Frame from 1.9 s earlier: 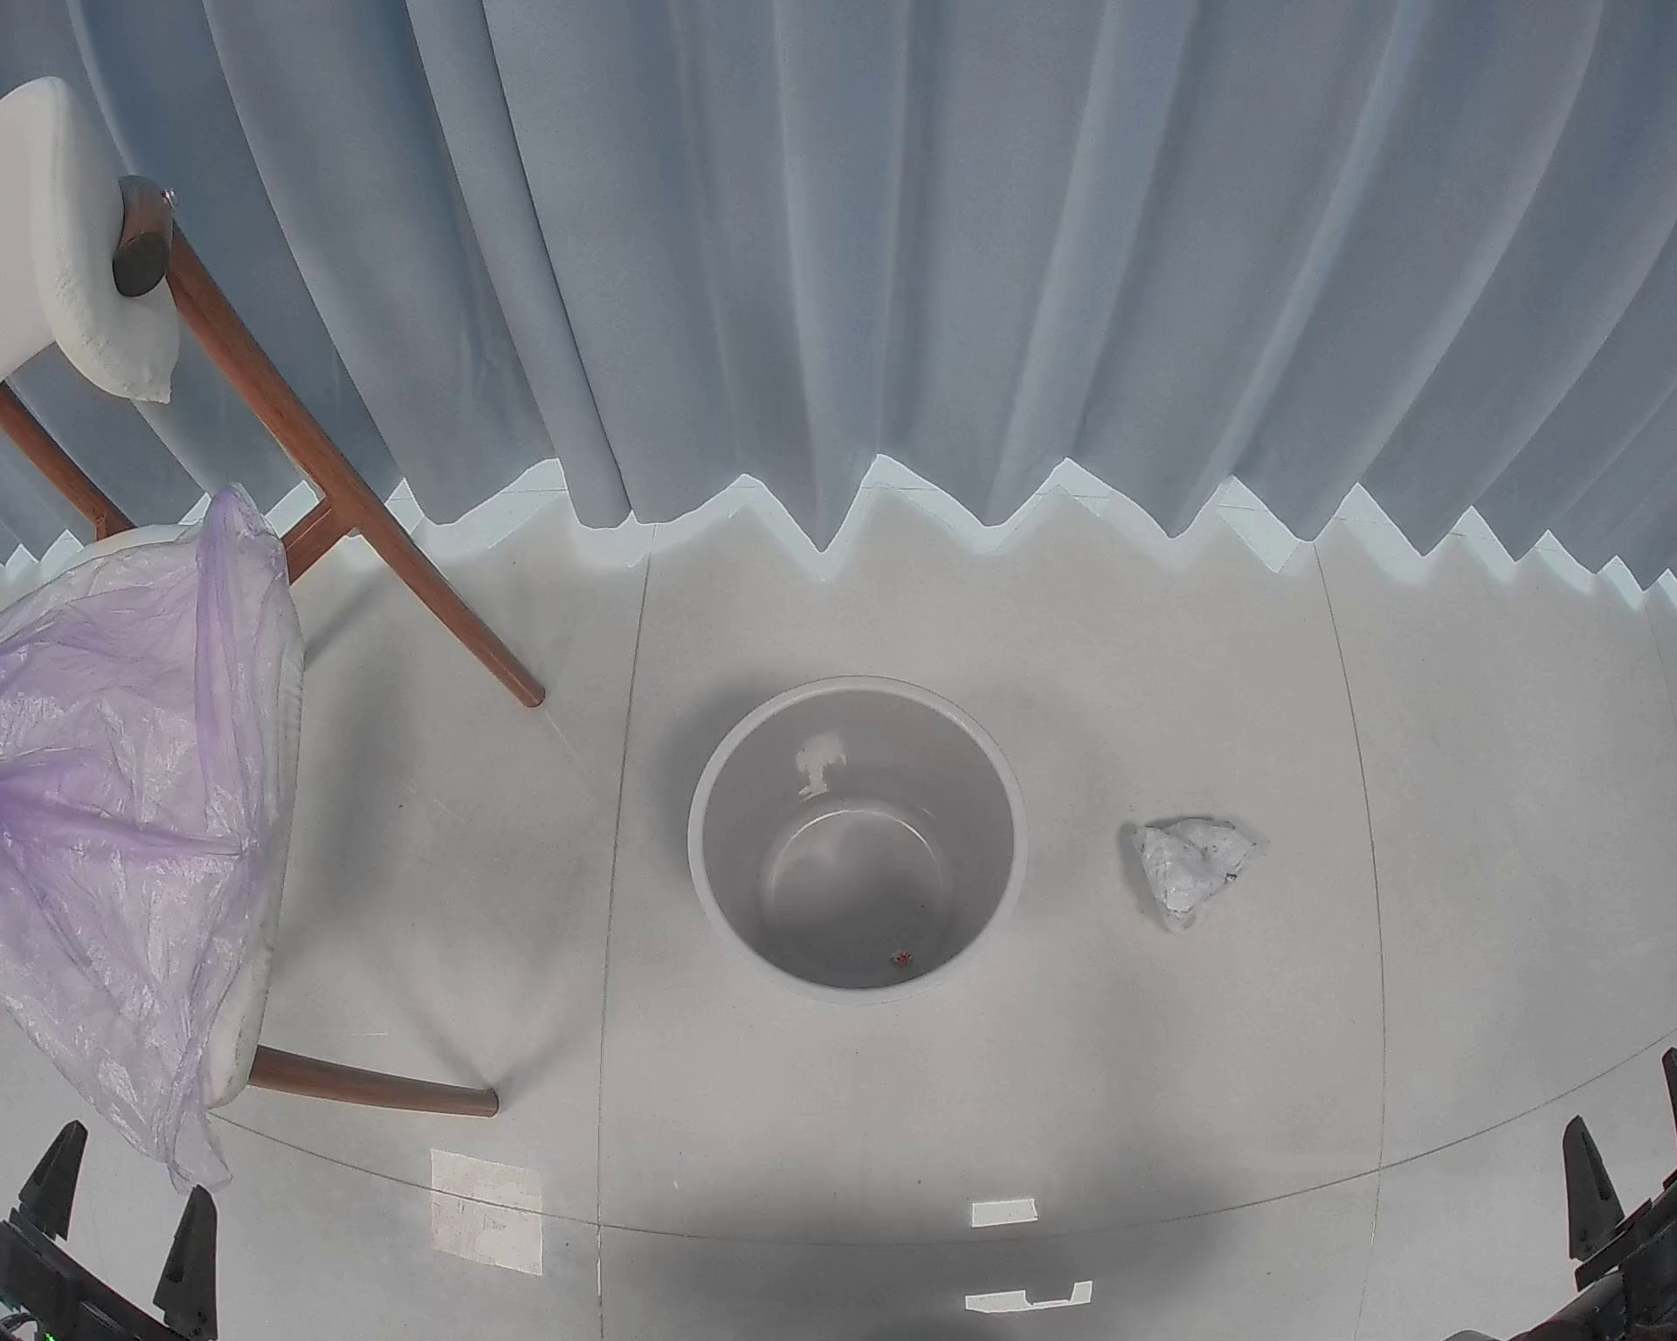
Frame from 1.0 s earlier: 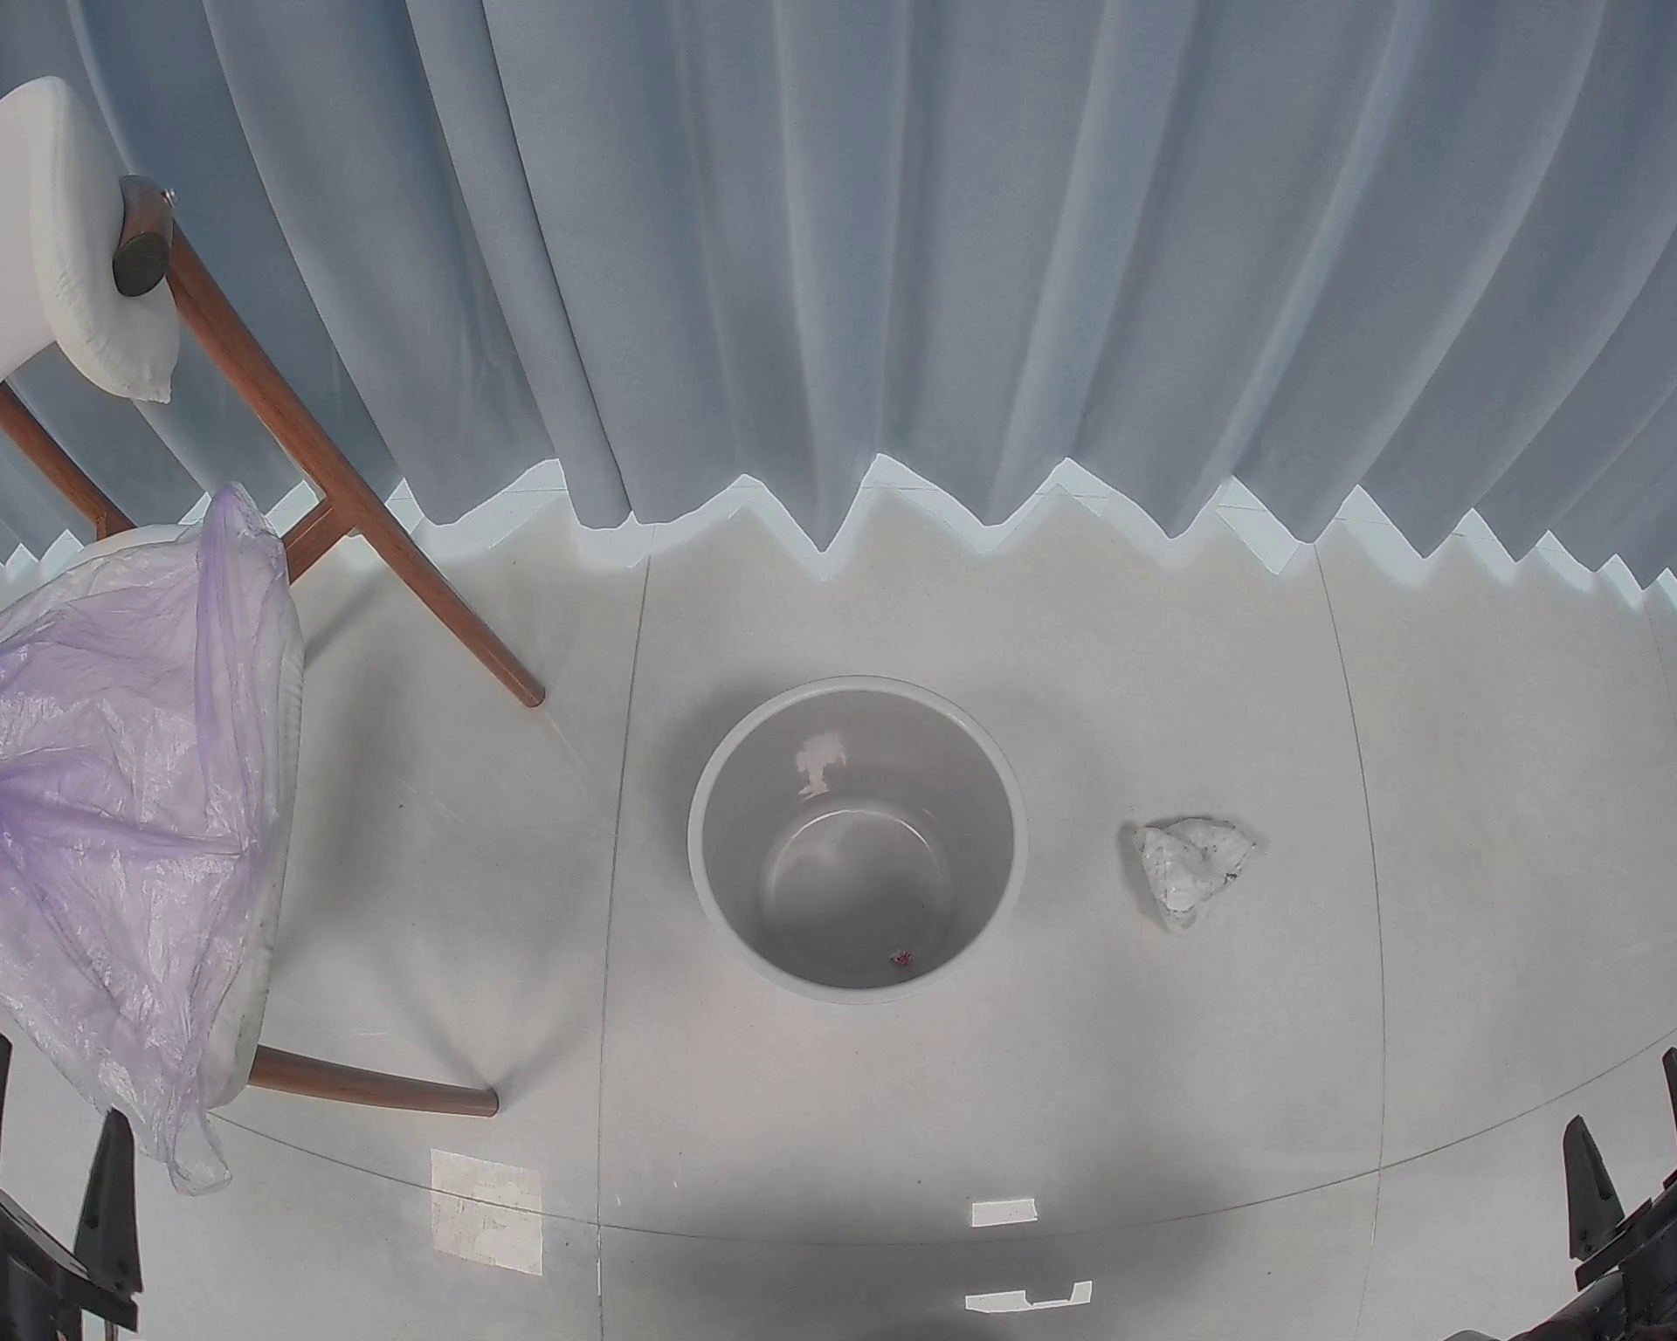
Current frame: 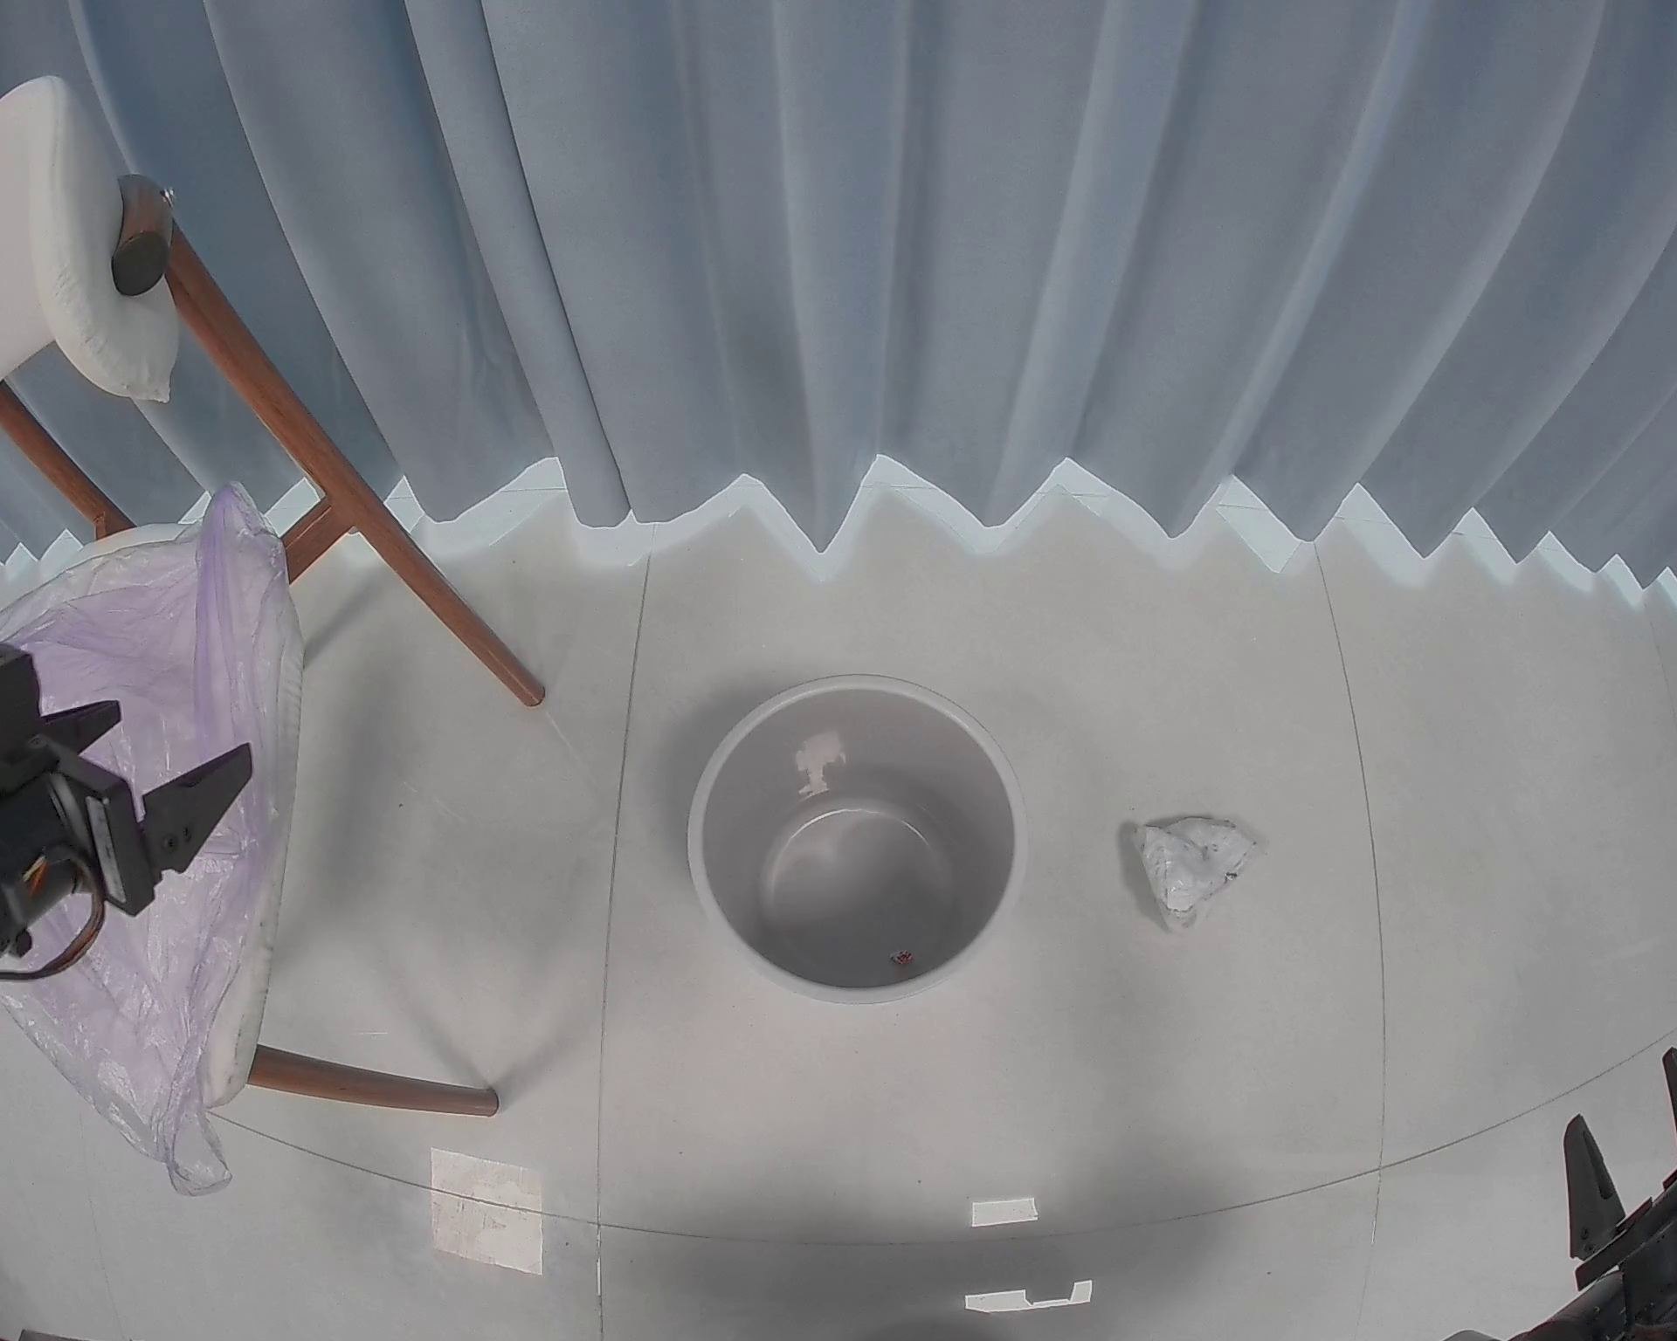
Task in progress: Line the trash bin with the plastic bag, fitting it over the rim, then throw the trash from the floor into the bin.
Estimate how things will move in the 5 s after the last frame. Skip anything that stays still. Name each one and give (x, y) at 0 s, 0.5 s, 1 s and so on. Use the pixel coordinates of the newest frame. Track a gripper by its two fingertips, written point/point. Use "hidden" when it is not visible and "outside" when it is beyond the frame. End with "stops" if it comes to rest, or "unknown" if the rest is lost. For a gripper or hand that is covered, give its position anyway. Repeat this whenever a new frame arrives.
purple plastic bag: (136, 828) (136, 828) (142, 830) (150, 833) (159, 837) (231, 822) (428, 771) (648, 791) (709, 804) (730, 811) (752, 817)
robot's left gripper: (121, 708)/(245, 756) (185, 716)/(316, 779) (186, 716)/(311, 773) (233, 742)/(268, 761) (238, 712)/(245, 716) (301, 672)/(309, 675) (538, 523)/(546, 525) (800, 517)/(814, 520) (862, 568)/(875, 571) (764, 629)/(775, 634) (641, 580)/(650, 584)

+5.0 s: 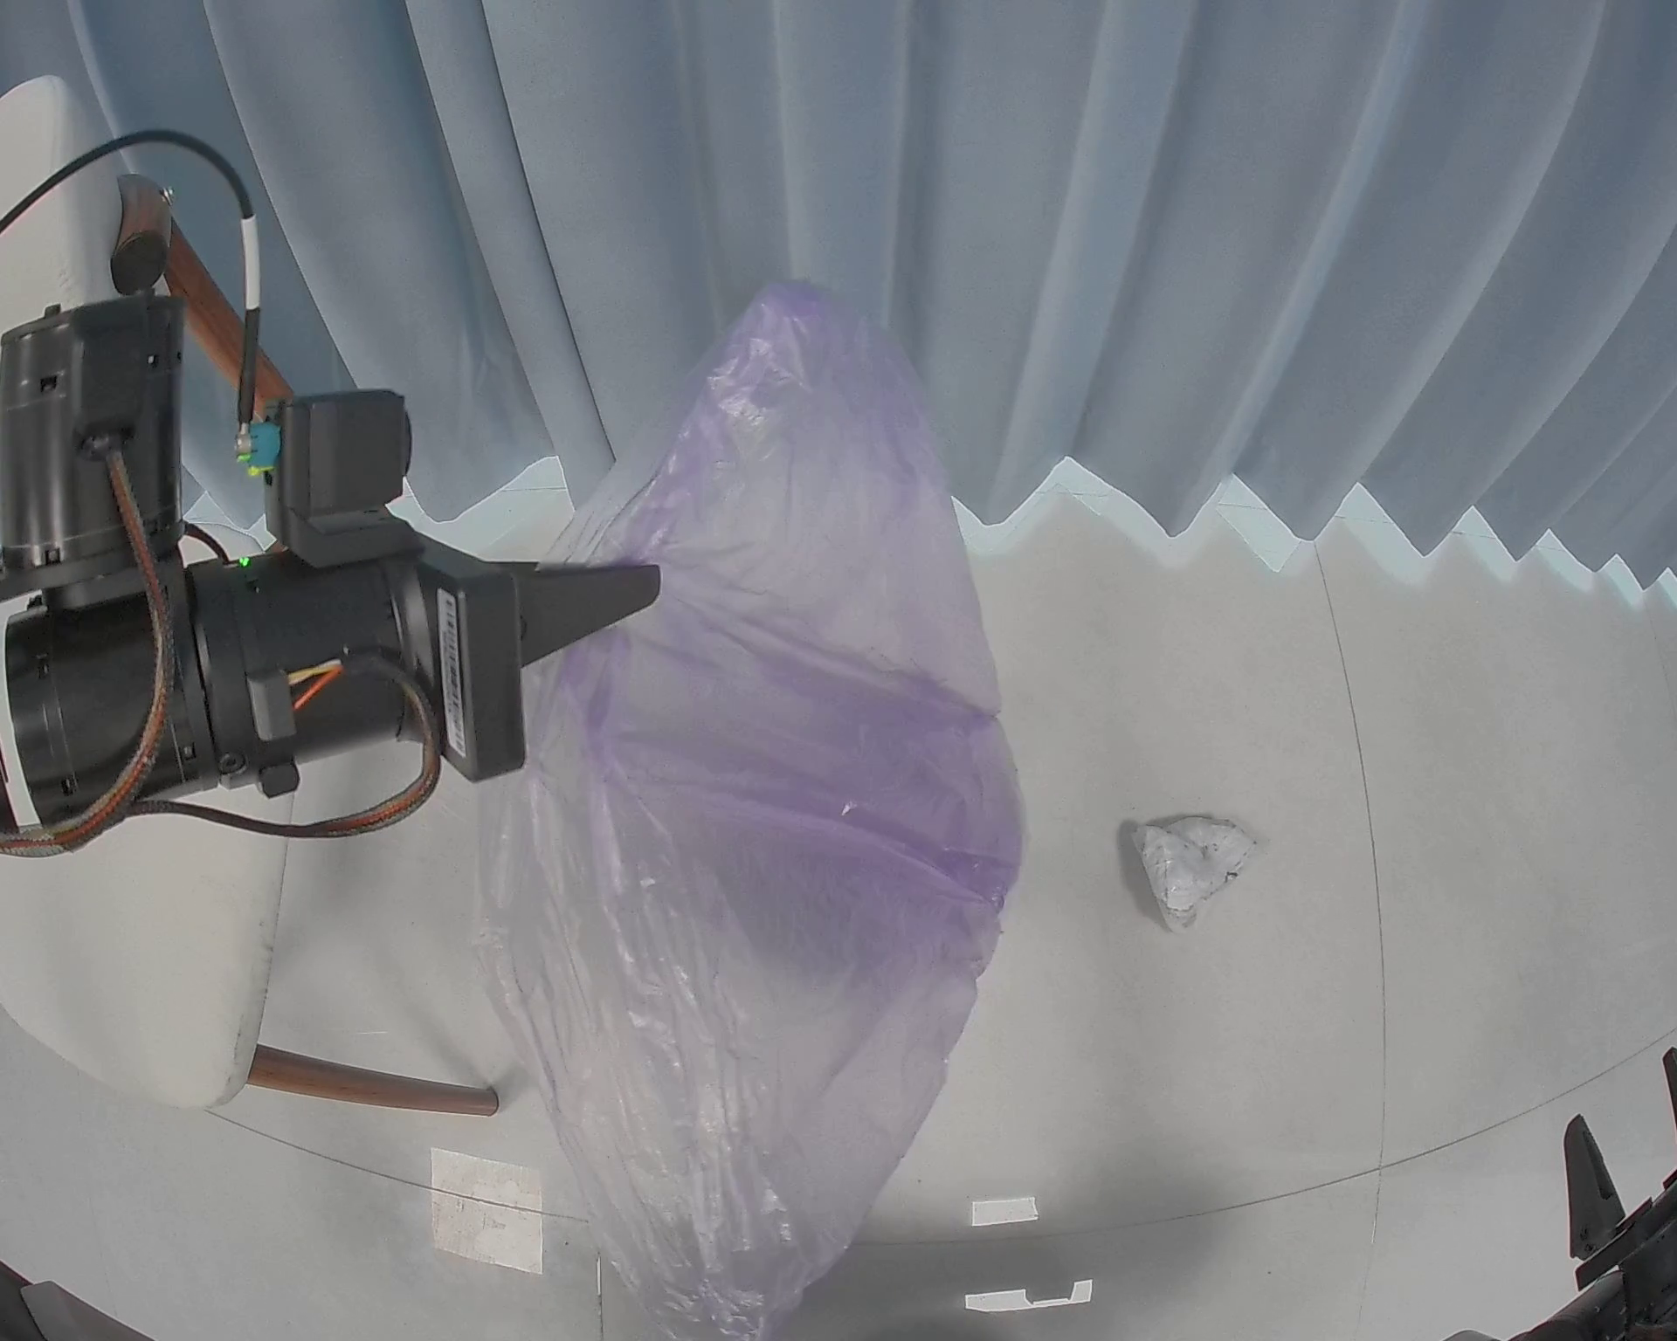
purple plastic bag: (752, 817) (692, 864) (776, 917) (811, 951) (843, 936) (856, 946) (856, 959) (849, 969) (844, 974) (839, 974) (855, 895)
robot's left gripper: (641, 580)/(650, 584) (703, 646)/(713, 651) (793, 800)/(801, 808) (807, 844)/(815, 852) (853, 799)/(862, 806) (875, 817)/(884, 825) (887, 844)/(896, 851) (888, 854)/(897, 861) (887, 855)/(896, 863) (887, 851)/(896, 858) (867, 744)/(884, 753)
robot's right gripper: (1577, 1123)/(1667, 1063) (1578, 1123)/(1667, 1062) (1578, 1122)/(1668, 1062) (1577, 1123)/(1667, 1063) (1661, 1020)/outside (1494, 832)/(1530, 866) (1181, 756)/(1279, 815) (1025, 710)/(1142, 770) (984, 730)/(1105, 783) (1013, 757)/(1021, 760) (999, 630)/(1006, 632)

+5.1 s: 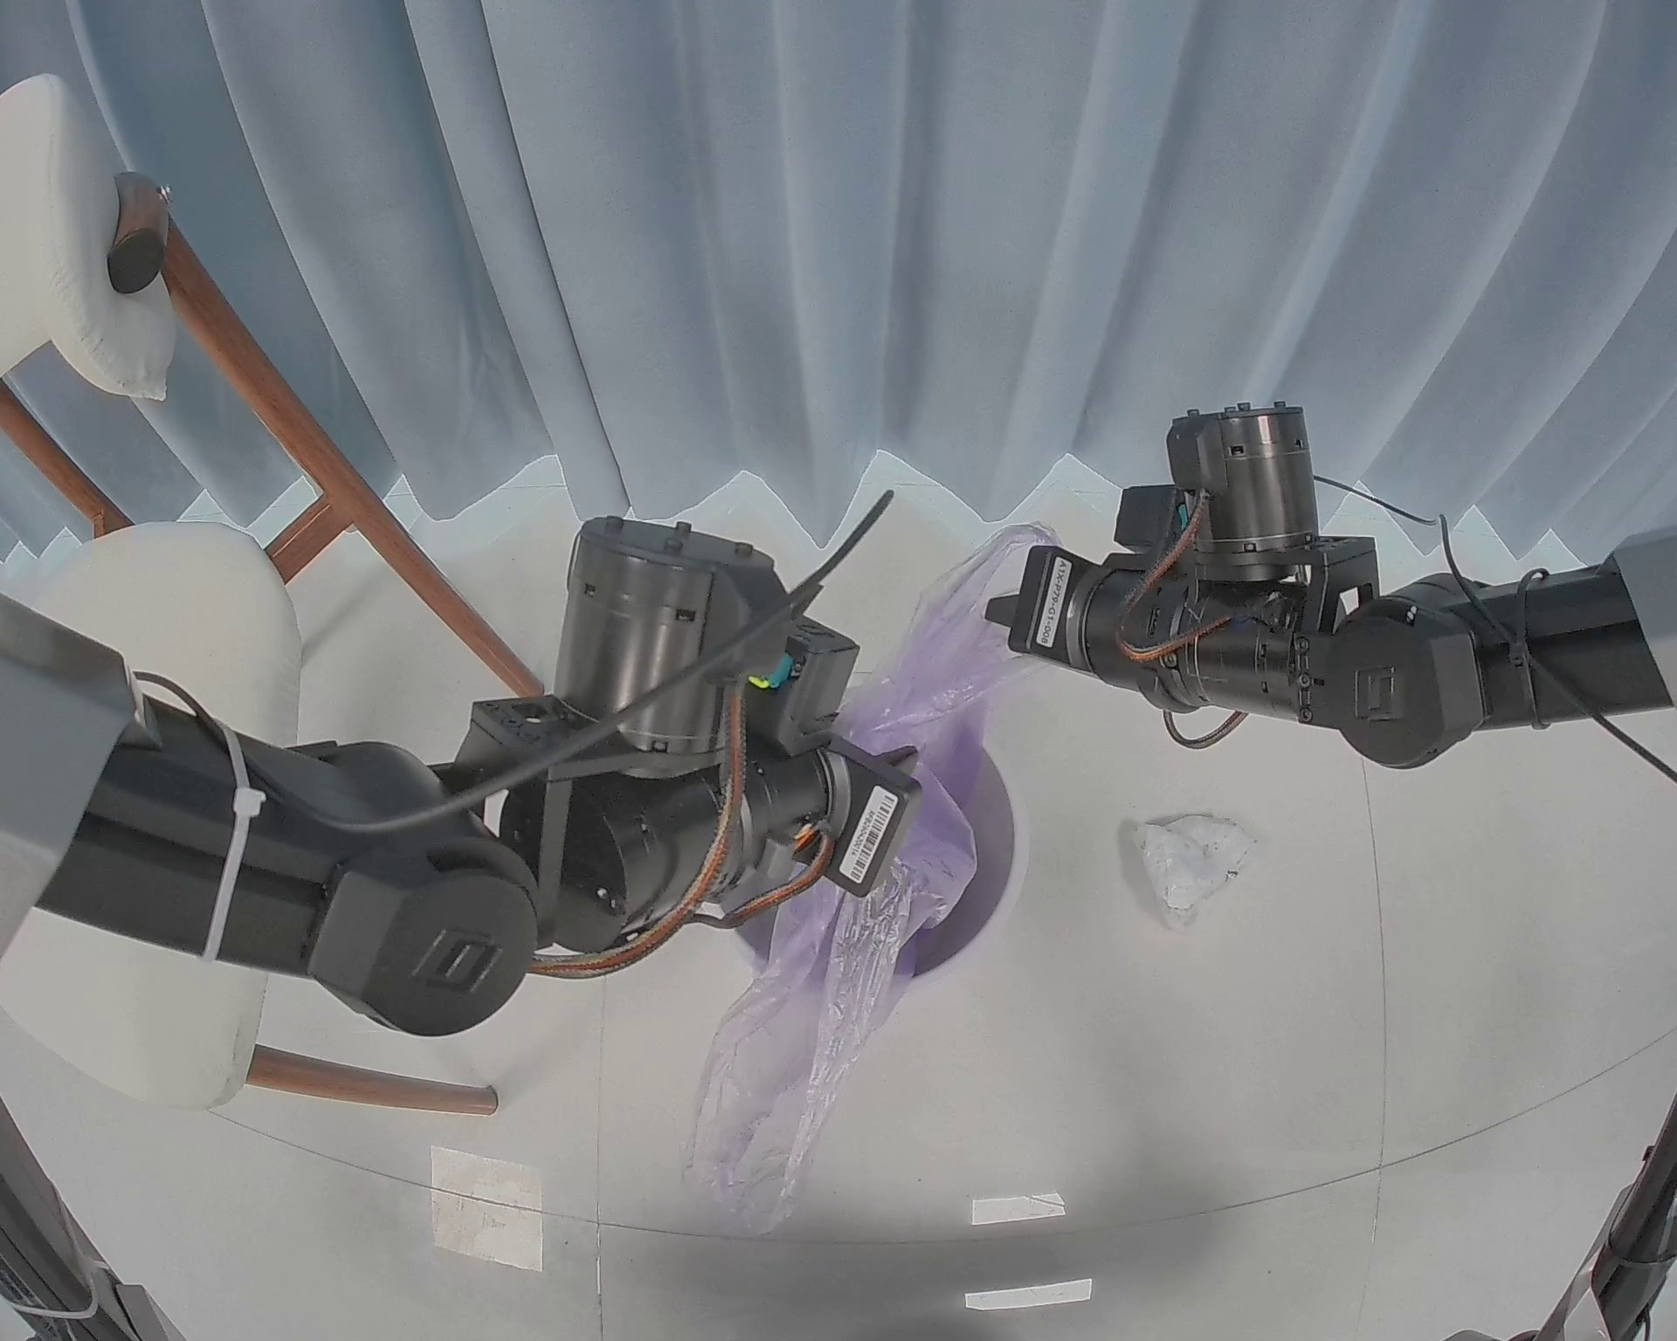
purple plastic bag: (859, 875) (859, 875) (854, 878) (848, 882) (832, 878) (815, 872) (820, 886) (829, 891) (837, 849) (853, 849) (861, 849)
grey round trash bin: (857, 838) (857, 838) (857, 838) (857, 838) (858, 874) (859, 919) (859, 938) stops
robot's left gripper: (848, 726)/(904, 757) (707, 726)/(877, 805) (623, 858)/(786, 961) (693, 871)/(796, 935) (712, 797)/(720, 801) (707, 764)/(715, 766) (709, 794)/(717, 793) (690, 783)/(698, 782) stops
robot's right gripper: (997, 618)/(1005, 621) (999, 628)/(1006, 631) (1003, 632)/(1010, 634) (1012, 625)/(1019, 627) (1031, 674)/(1038, 676) (1060, 689)/(1066, 691) (1082, 778)/(1087, 779) (1067, 776)/(1073, 777) (1051, 725)/(1056, 727) (1055, 687)/(1132, 743) (997, 787)/(1086, 843)

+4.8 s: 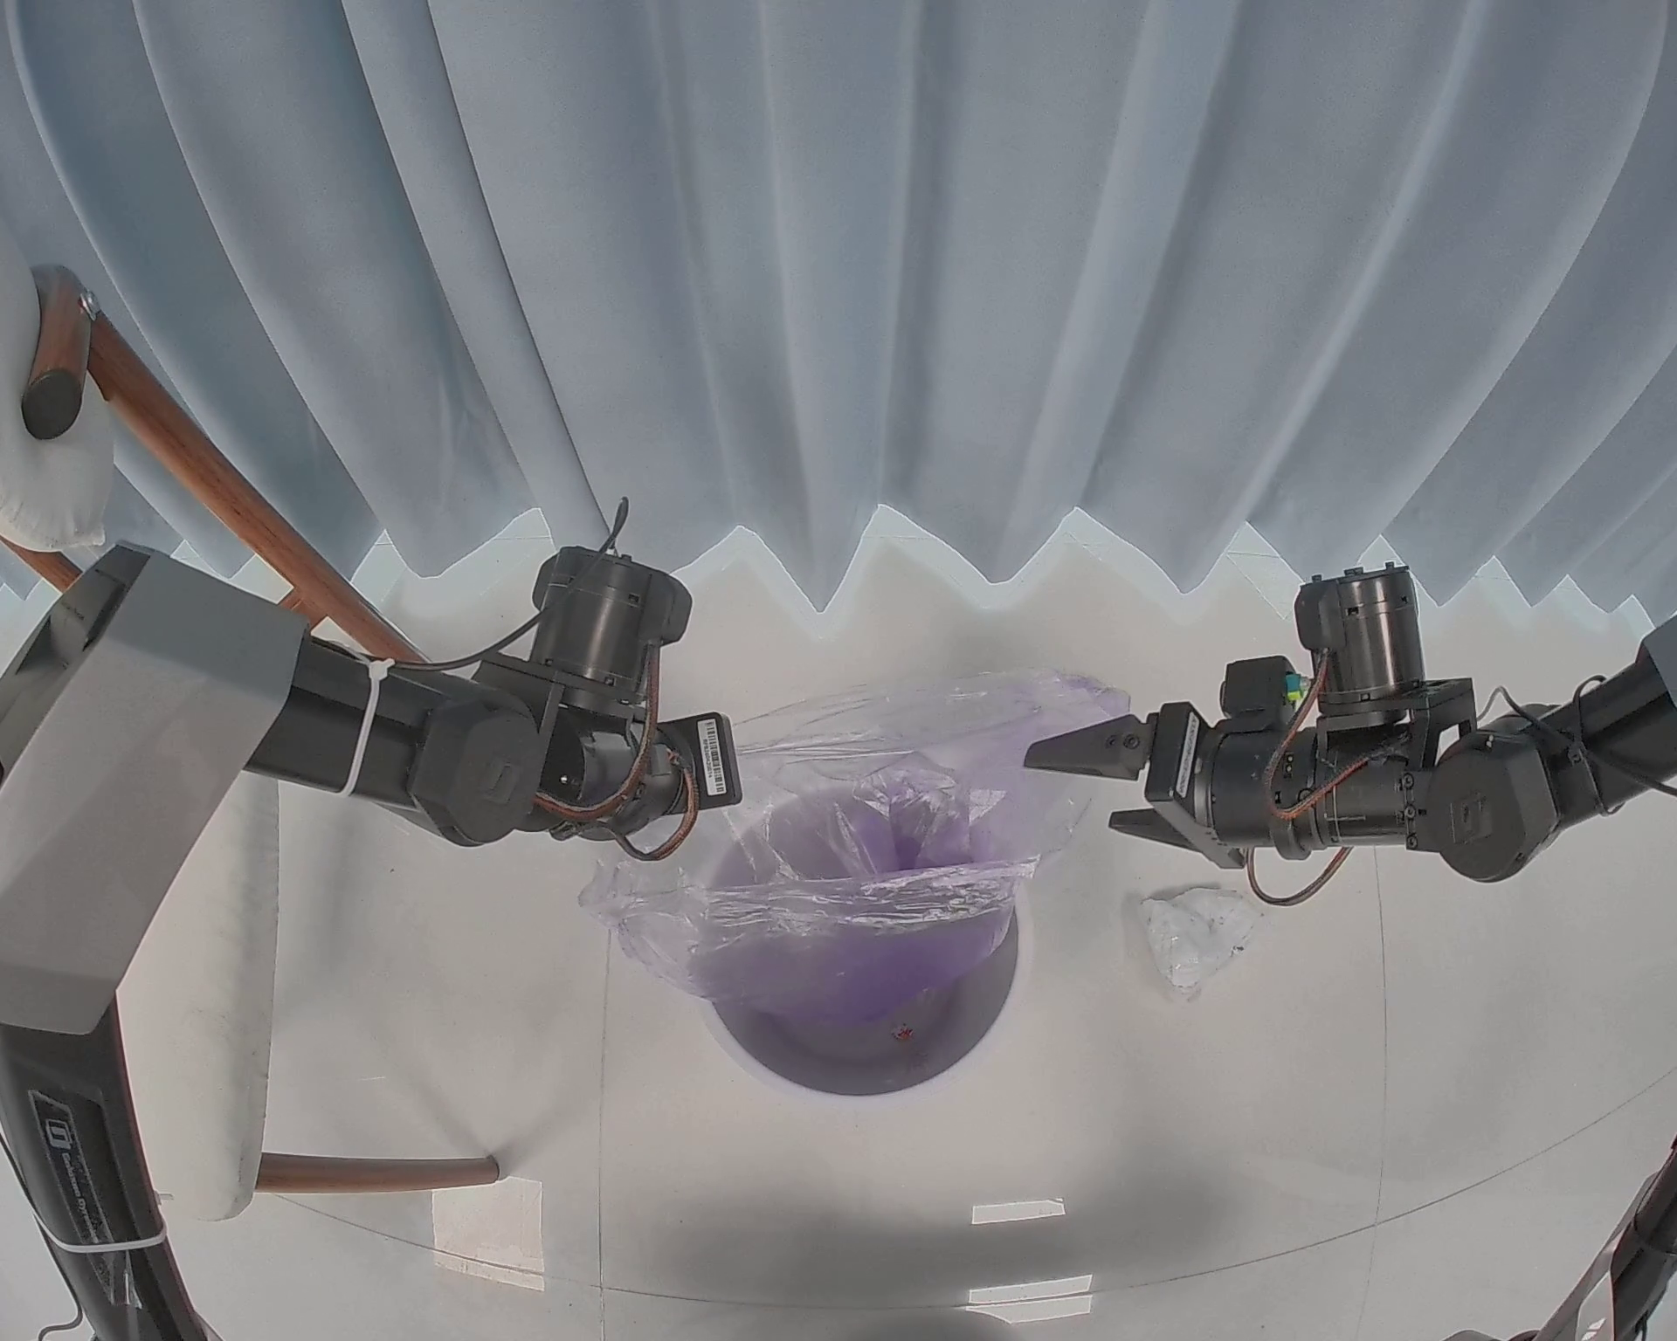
purple plastic bag: (859, 849) (863, 851) (873, 900) (871, 957) (868, 1004) (861, 1014) (859, 991) (861, 946) stops
grey round trash bin: (859, 938) (859, 938) (859, 938) (859, 938) (859, 938) (859, 938) (862, 926) (866, 904) stops
robot's left gripper: (690, 777)/(697, 776) (671, 800)/(678, 799) (615, 885)/(621, 884) (576, 922)/(583, 922) (568, 973)/(575, 974) (553, 1006)/(559, 1008) (569, 958)/(576, 959) (589, 846)/(595, 847) (616, 837)/(625, 838) (526, 871)/(647, 882) (495, 866)/(621, 880)
robot's right gripper: (1036, 767)/(1119, 828) (995, 834)/(1060, 868) (1088, 1008)/(1093, 1008) (1110, 1074)/(1116, 1074) (1116, 1123)/(1122, 1121) (1112, 1124)/(1118, 1122) (1120, 1073)/(1126, 1072) (1123, 969)/(1129, 969) (1109, 939)/(1132, 942) (1105, 1001)/(1198, 965) (1098, 976)/(1182, 899)

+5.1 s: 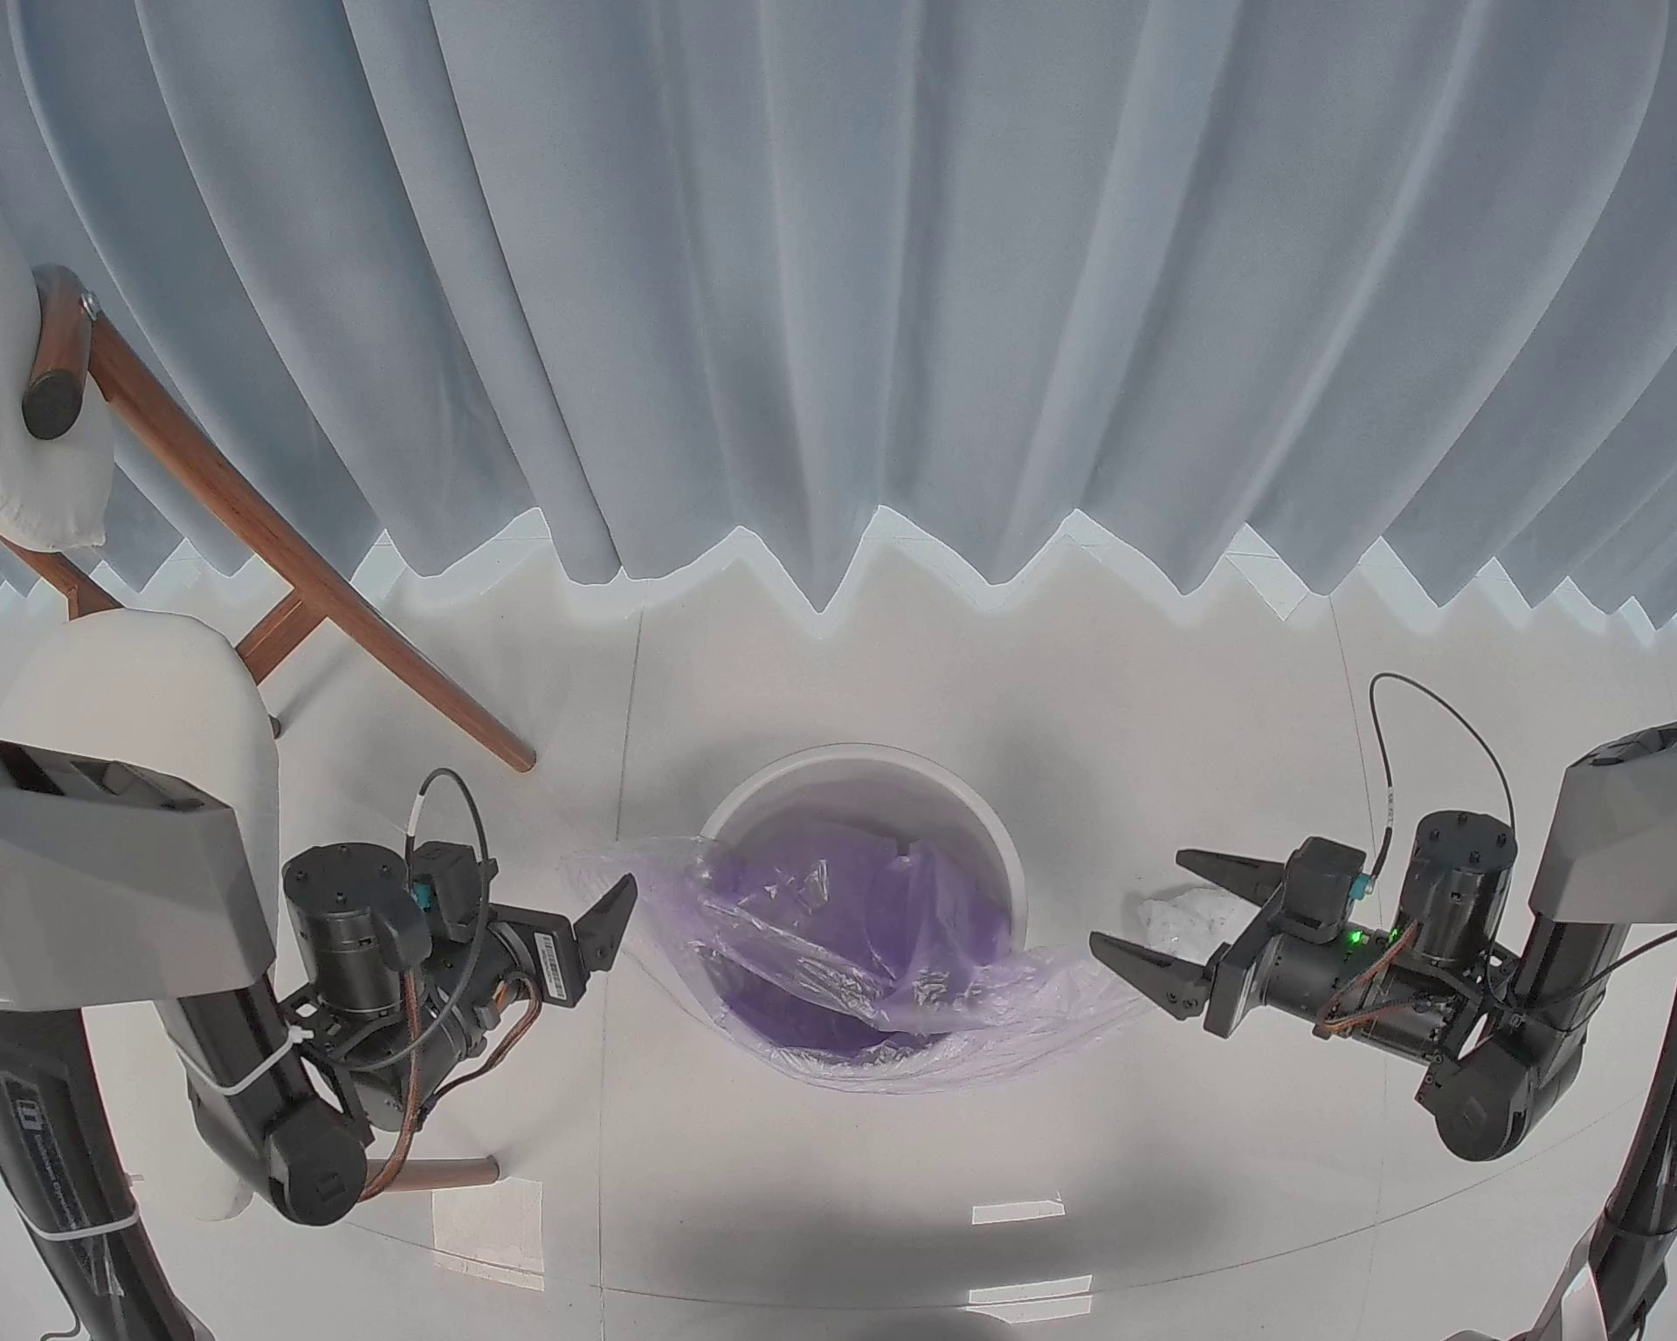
purple plastic bag: (854, 956) (854, 956) (850, 956) (841, 941) (870, 896) (879, 885) (879, 882) (878, 877) (870, 867) (859, 865) (850, 868)
robot's left gripper: (495, 868)/(625, 886) (472, 829)/(610, 845) (455, 807)/(592, 818) (469, 791)/(605, 804) (557, 746)/(687, 767) (632, 700)/(758, 756) (677, 718)/(795, 788) (713, 747)/(821, 845) (732, 709)/(780, 743) (723, 698)/(730, 699) (700, 748)/(707, 749)
robot's right gripper: (1101, 949)/(1184, 871) (1015, 1021)/(1086, 907) (941, 1049)/(1008, 935) (972, 945)/(976, 939) (1016, 709)/(1020, 708) (1019, 645)/(1023, 646) (994, 634)/(1053, 663) (993, 632)/(1057, 664) (1000, 609)/(1066, 642) (1043, 634)/(1107, 671) (1088, 733)/(1153, 737)

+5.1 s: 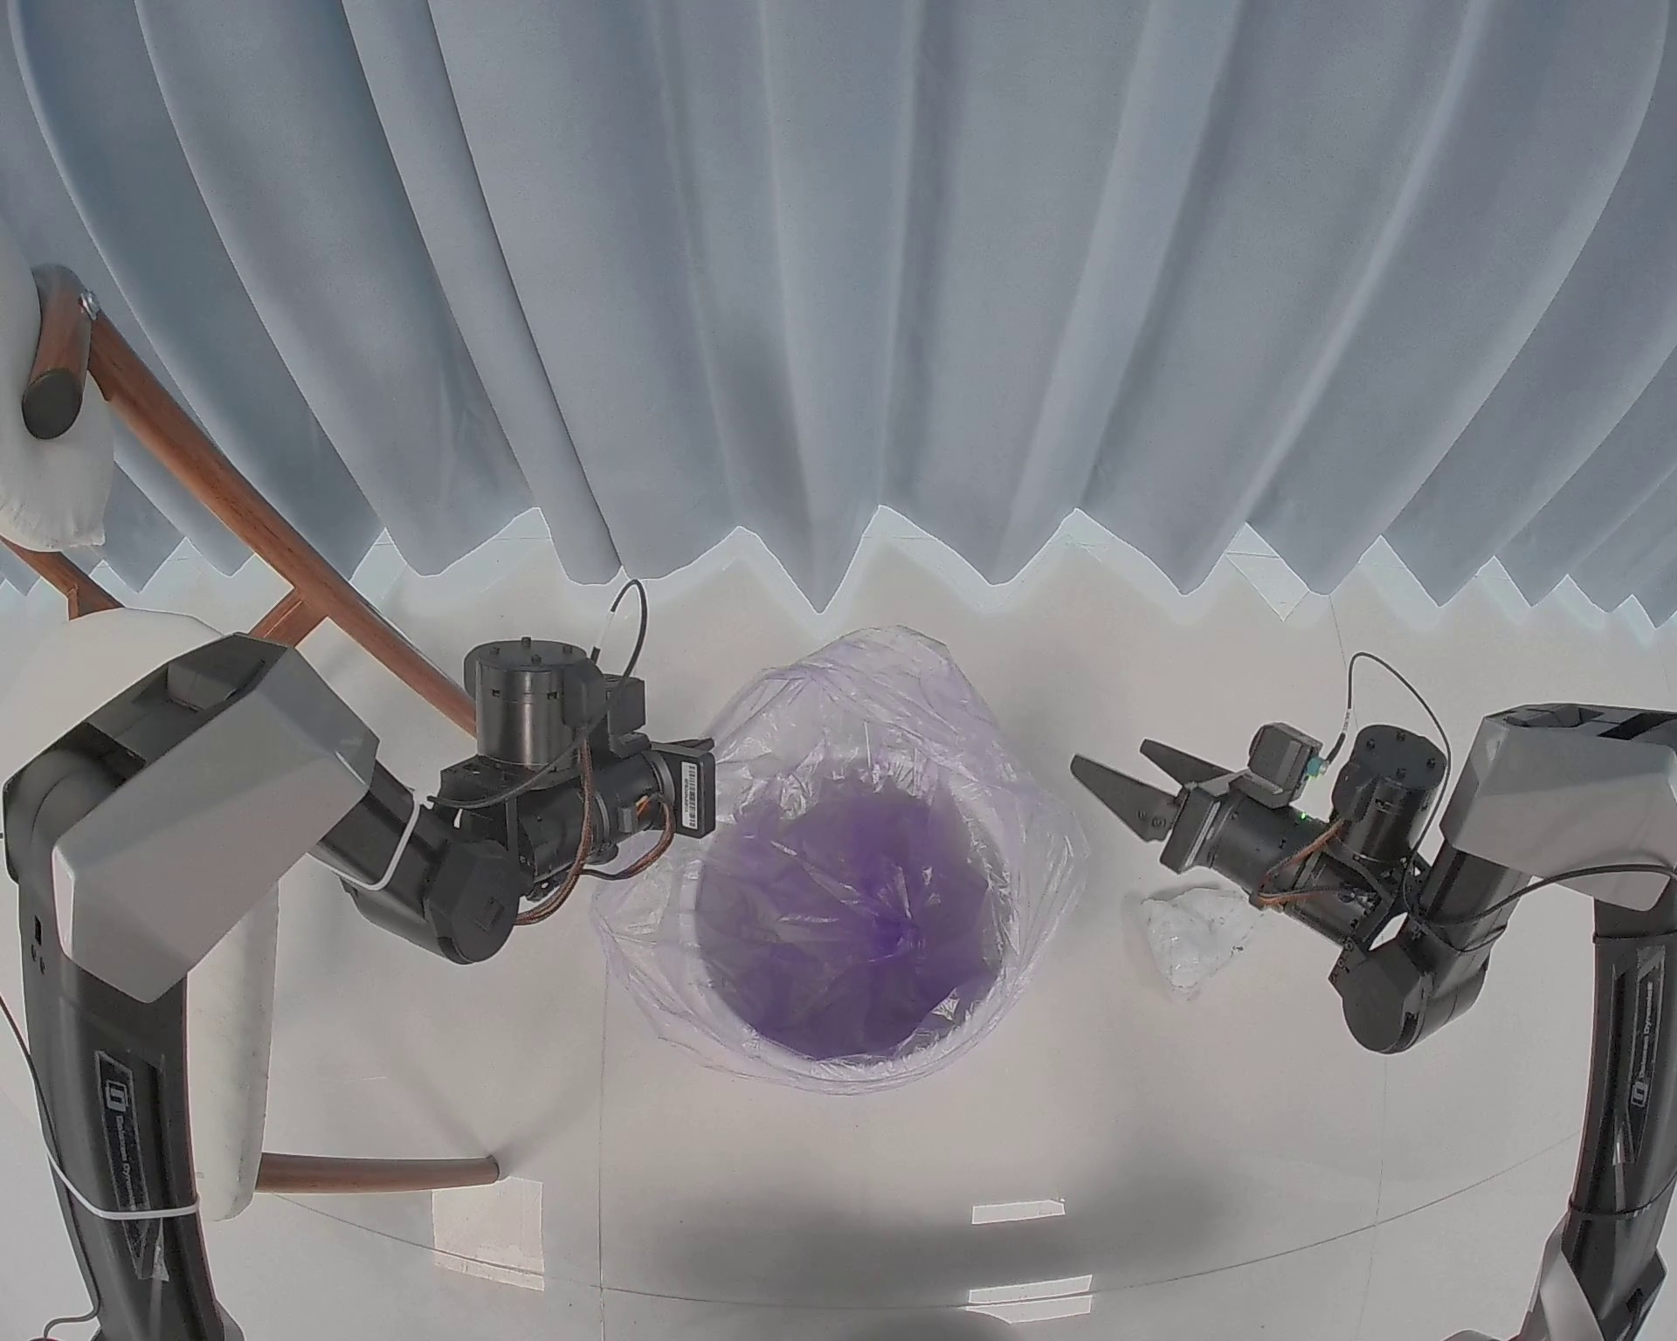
purple plastic bag: (849, 870) (849, 870) (845, 865) (845, 868) (848, 879) (849, 895) (849, 915) stops
robot's left gripper: (701, 746)/(707, 747) (701, 738)/(708, 740) (699, 732)/(706, 733) (695, 729)/(700, 727) (663, 744)/(669, 742) (667, 762)/(672, 760) (673, 816)/(679, 814) (637, 820)/(644, 818) (540, 802)/(640, 754) (501, 866)/(608, 821) (516, 941)/(628, 907)
robot's right gripper: (1081, 770)/(1148, 757) (1040, 855)/(1102, 788) (1037, 766)/(1062, 751) (1053, 746)/(1055, 748) (1055, 745)/(1058, 749) (1034, 749)/(1037, 753) (1026, 810)/(1029, 813) (1030, 840)/(1045, 854) (1084, 758)/(1127, 830) (1147, 871)/(1193, 929) (1144, 916)/(1194, 969)

